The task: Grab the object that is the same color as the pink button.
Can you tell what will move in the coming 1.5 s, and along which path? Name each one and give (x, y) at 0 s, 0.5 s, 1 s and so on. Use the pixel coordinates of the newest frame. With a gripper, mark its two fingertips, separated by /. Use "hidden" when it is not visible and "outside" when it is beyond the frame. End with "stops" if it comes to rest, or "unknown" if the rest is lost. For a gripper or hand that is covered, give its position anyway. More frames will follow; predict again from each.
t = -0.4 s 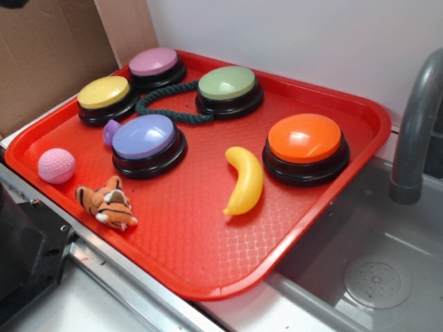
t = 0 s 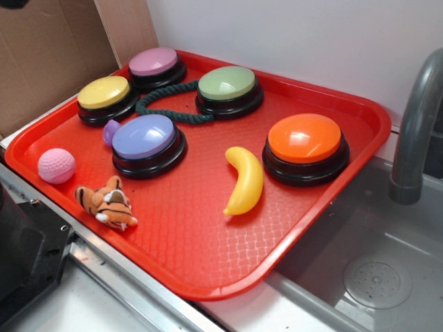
robot's right gripper: outside/(21, 5) (4, 58)/(36, 69) (32, 120)/(64, 137) (44, 156)/(75, 173)

